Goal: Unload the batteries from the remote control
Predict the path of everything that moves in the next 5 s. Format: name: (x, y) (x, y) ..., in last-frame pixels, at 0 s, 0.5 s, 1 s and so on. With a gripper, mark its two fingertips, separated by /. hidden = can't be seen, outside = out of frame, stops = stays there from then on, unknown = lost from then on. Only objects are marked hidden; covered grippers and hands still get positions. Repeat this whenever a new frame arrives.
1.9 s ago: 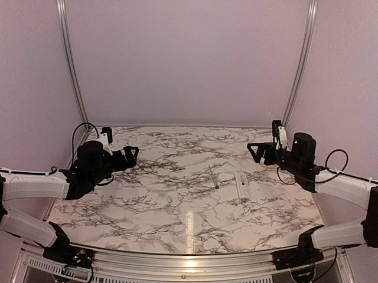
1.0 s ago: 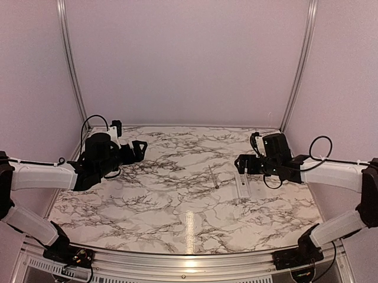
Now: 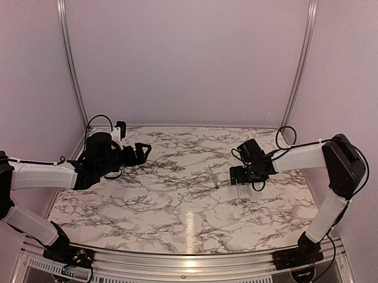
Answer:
white remote control: (242, 185) (243, 185) (243, 182) (236, 171) (220, 157) (197, 152) (183, 149) (175, 151) (172, 152) (170, 153) (168, 150)
robot's left gripper: (132, 150)/(151, 147) (132, 153)/(150, 151) (132, 155)/(150, 153) (137, 157)/(155, 156) (147, 159)/(164, 160) (156, 154)/(171, 157) (163, 160)/(179, 167) (163, 159)/(178, 166) (165, 159)/(175, 162) (167, 161)/(172, 163) (164, 159)/(169, 160)
robot's right gripper: (232, 178)/(252, 177) (235, 181)/(247, 180) (236, 179)/(247, 179) (232, 157)/(242, 160) (216, 145)/(223, 151) (196, 141)/(201, 149) (185, 137)/(190, 146) (179, 139)/(182, 149) (175, 141)/(178, 150) (176, 143)/(179, 152) (174, 141)/(183, 158)

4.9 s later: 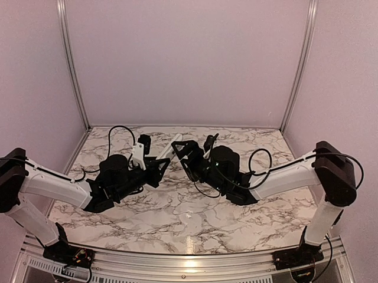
white remote control: (168, 150) (167, 150) (167, 150) (169, 154) (173, 161) (177, 166) stops
white battery cover: hidden (176, 146) (176, 147) (178, 151) (182, 158) (186, 164) (187, 167) stops
robot's left gripper: (164, 159)/(169, 160) (160, 157)/(165, 158) (162, 158)/(166, 160) (163, 160)/(167, 162) (166, 167)/(170, 169) (170, 171)/(173, 173) (172, 174)/(175, 175) stops
robot's right gripper: (173, 143)/(182, 160) (181, 137)/(196, 148) (190, 143)/(212, 143) (193, 147)/(215, 143) (194, 150)/(215, 144) (191, 156)/(211, 150) (186, 163)/(202, 156) (184, 167)/(198, 160) stops

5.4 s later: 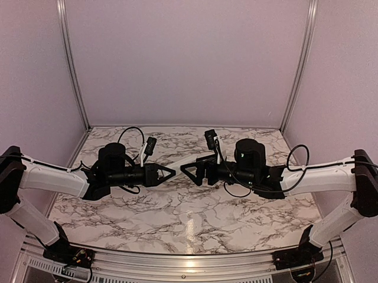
white remote control: (179, 166) (177, 166) (177, 167) (177, 166) (176, 166) (175, 165) (175, 164) (174, 164) (173, 165) stops
white battery cover: (188, 165) (187, 164) (187, 164) (186, 163) (186, 162) (185, 161) (184, 161) (183, 161) (182, 162) stops
robot's right gripper: (182, 167)/(197, 161) (181, 167)/(195, 161) (181, 165)/(194, 159) (180, 167)/(189, 160) (180, 168)/(194, 161) (180, 167)/(195, 159) (178, 166)/(193, 158) (177, 165)/(192, 157) (174, 168)/(189, 159) (174, 164)/(187, 157) (178, 165)/(188, 159)

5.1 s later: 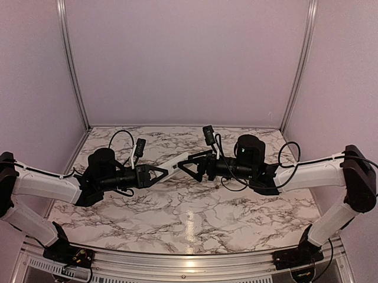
white battery cover: (180, 163) (179, 163) (179, 163) (178, 163) (179, 164) (180, 165) (181, 165) (180, 166) (180, 167) (179, 169) (181, 182)
robot's right gripper: (178, 166)/(188, 159) (179, 165)/(187, 159) (179, 165)/(187, 159) (180, 165)/(187, 159) (180, 167)/(187, 160) (182, 168)/(188, 161) (183, 166)/(188, 161) (185, 165)/(189, 163) (185, 168)/(188, 166) (183, 170)/(186, 168) (182, 174)/(186, 172)

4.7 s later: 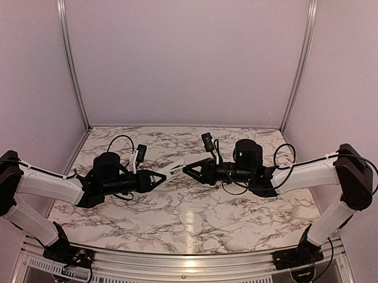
white remote control: (169, 172) (170, 167) (171, 163) (170, 161) (170, 161) (174, 165) (178, 170) (183, 182) (181, 184) (180, 182) (180, 179)
white battery cover: (179, 170) (182, 190) (188, 206) stops
robot's left gripper: (163, 178)/(166, 178) (162, 174)/(165, 174) (165, 169)/(168, 169) (164, 167)/(166, 167) (162, 164)/(165, 164) (162, 166)/(165, 166) (171, 172)/(174, 172) (178, 185)/(181, 184) (176, 185)/(179, 185) (175, 181)/(178, 181) (169, 182)/(175, 181)
robot's right gripper: (183, 171)/(186, 169) (182, 178)/(185, 177) (179, 184)/(183, 182) (184, 179)/(190, 176) (198, 170)/(211, 166) (203, 180)/(224, 173) (207, 186)/(230, 179) (211, 190)/(230, 184) (209, 188)/(226, 183) (209, 187)/(221, 182) (209, 185)/(217, 182)

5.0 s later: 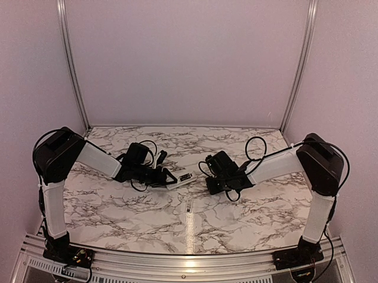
thin clear-handled screwdriver: (212, 177) (212, 177) (212, 176) (214, 167) (209, 161) (205, 160) (191, 174) (183, 186) (180, 188) (182, 189) (183, 190)
robot's left gripper: (169, 183)/(175, 181) (166, 178)/(179, 176) (156, 177)/(171, 176) (148, 174)/(163, 172) (152, 173)/(164, 171) (163, 171)/(168, 172) (168, 172)/(169, 175) (172, 178)/(173, 182) (176, 182)/(177, 187) (180, 186)/(181, 190) (183, 190)/(183, 191)
robot's right gripper: (209, 185)/(218, 182) (210, 184)/(216, 183) (213, 183)/(215, 182) (214, 177)/(217, 177) (212, 172)/(215, 171) (211, 173)/(213, 171) (201, 188)/(202, 185) (195, 198)/(196, 196) (194, 199)/(195, 196) (195, 201)/(196, 198) (196, 202)/(197, 199)

